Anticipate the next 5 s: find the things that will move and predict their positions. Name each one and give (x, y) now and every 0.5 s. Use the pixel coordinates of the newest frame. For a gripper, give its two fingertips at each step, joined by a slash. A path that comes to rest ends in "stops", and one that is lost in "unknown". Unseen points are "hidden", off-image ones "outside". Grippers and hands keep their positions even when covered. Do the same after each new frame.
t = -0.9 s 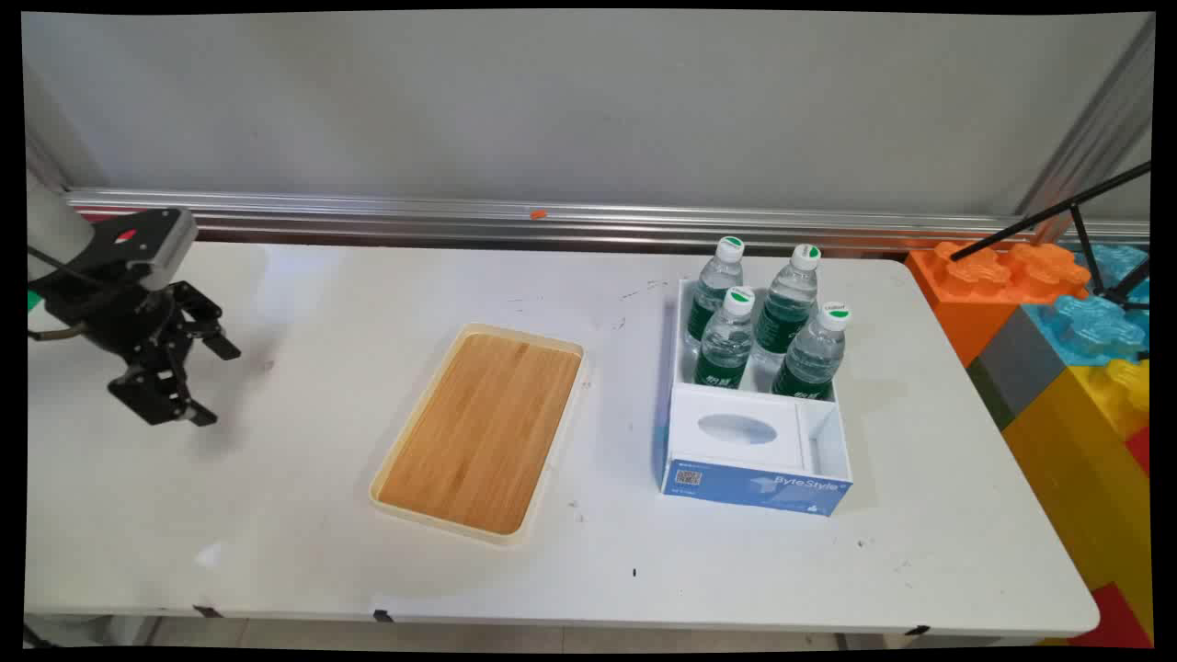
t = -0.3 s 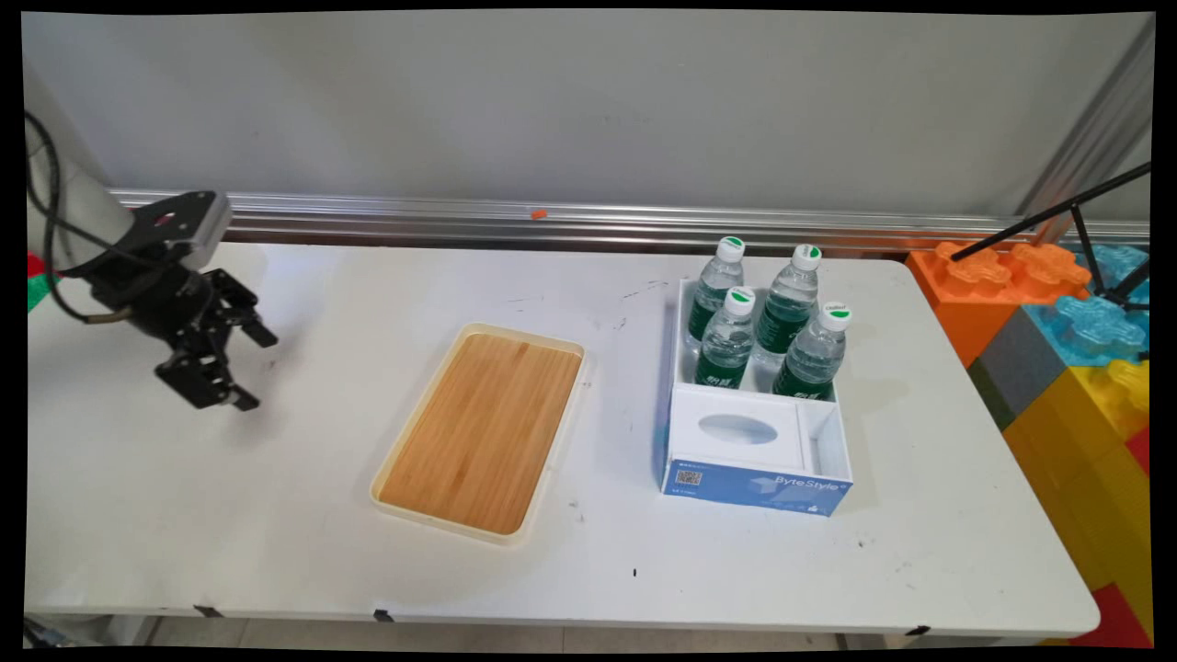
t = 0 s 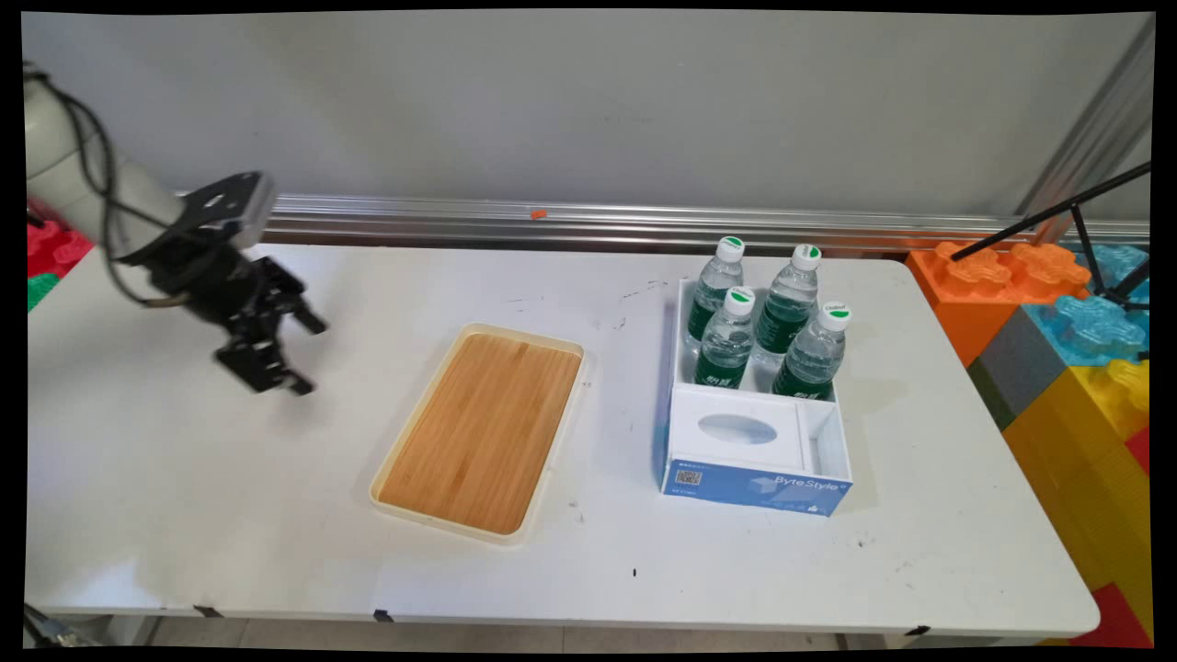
water bottle with green label: (725, 348) (725, 348) (725, 348) (725, 348) (725, 348) (725, 348) (725, 348) (725, 346) (708, 329) (667, 291) (594, 276)
black robot gripper: (307, 388)/(322, 327) (440, 345)/(446, 288) (552, 303)/(553, 250) (625, 312)/(626, 257) (677, 334)/(676, 277) (709, 348)/(706, 294) (732, 357)/(727, 305) (741, 357)/(737, 312) (726, 339)/(724, 301) (685, 300)/(684, 264) (612, 284)/(613, 249)

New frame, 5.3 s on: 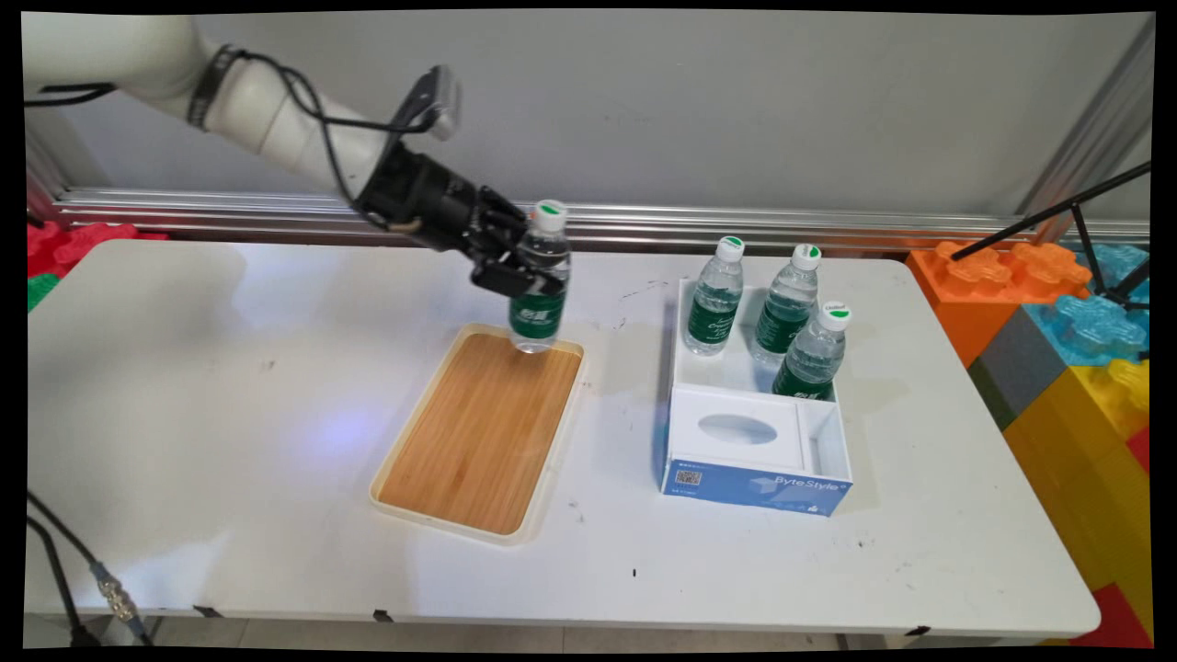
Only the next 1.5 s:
water bottle with green label: (541, 278) (525, 284) (529, 325) (526, 333)
black robot gripper: (559, 287)/(561, 252) (543, 292)/(544, 258) (546, 333)/(546, 297) (544, 349)/(541, 303)

